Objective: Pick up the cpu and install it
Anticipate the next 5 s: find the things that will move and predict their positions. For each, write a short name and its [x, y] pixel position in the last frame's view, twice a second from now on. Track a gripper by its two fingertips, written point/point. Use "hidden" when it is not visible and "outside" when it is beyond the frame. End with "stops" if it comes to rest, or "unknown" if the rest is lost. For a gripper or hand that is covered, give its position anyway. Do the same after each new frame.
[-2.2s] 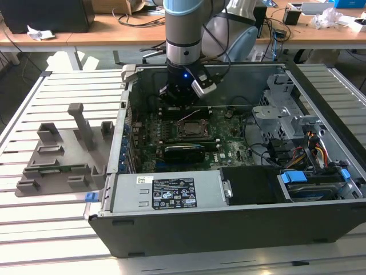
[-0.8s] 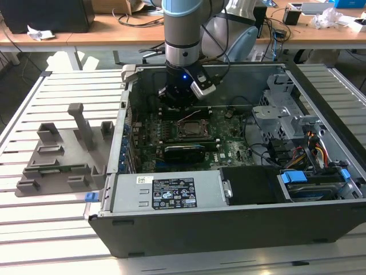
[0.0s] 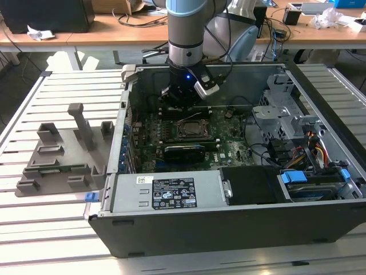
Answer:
gripper: [184, 119]/[184, 119] [189, 119]/[189, 119] [193, 119]/[192, 119] [195, 119]/[195, 119] [198, 119]/[198, 119] stops

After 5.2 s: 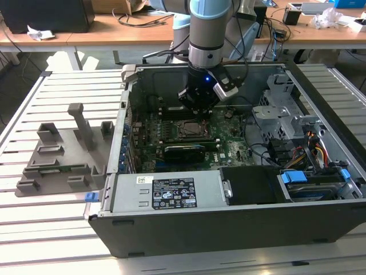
gripper: [199, 121]/[199, 121] [199, 122]/[199, 122] [199, 122]/[199, 122] [199, 122]/[199, 122] [199, 122]/[199, 122] [199, 123]/[199, 123] [199, 123]/[199, 123] [196, 123]/[196, 123] [192, 123]/[191, 123] [189, 122]/[188, 122] [188, 120]/[188, 120]

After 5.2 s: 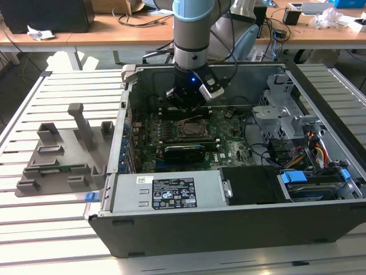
gripper: [188, 119]/[188, 119] [188, 118]/[188, 118] [188, 115]/[188, 115] [188, 114]/[188, 114] [188, 113]/[188, 113] [188, 114]/[188, 114] [189, 114]/[188, 115] [189, 115]/[189, 115] [191, 115]/[191, 115] [193, 115]/[193, 115] [195, 115]/[195, 115]

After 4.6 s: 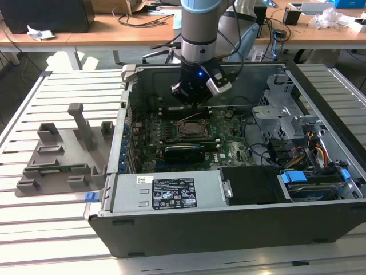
gripper: [193, 115]/[193, 115] [196, 115]/[195, 115] [196, 116]/[196, 116] [197, 117]/[197, 117] [198, 118]/[197, 118] [198, 119]/[197, 119] [198, 120]/[198, 120] [198, 121]/[198, 121] stops

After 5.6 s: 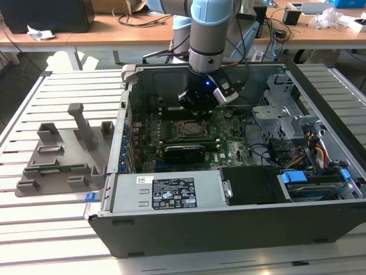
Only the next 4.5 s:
gripper: [199, 122]/[198, 122] [199, 119]/[199, 119] [199, 120]/[199, 120] [200, 124]/[200, 124] [201, 122]/[201, 122] [202, 115]/[201, 115] [202, 110]/[202, 110] stops

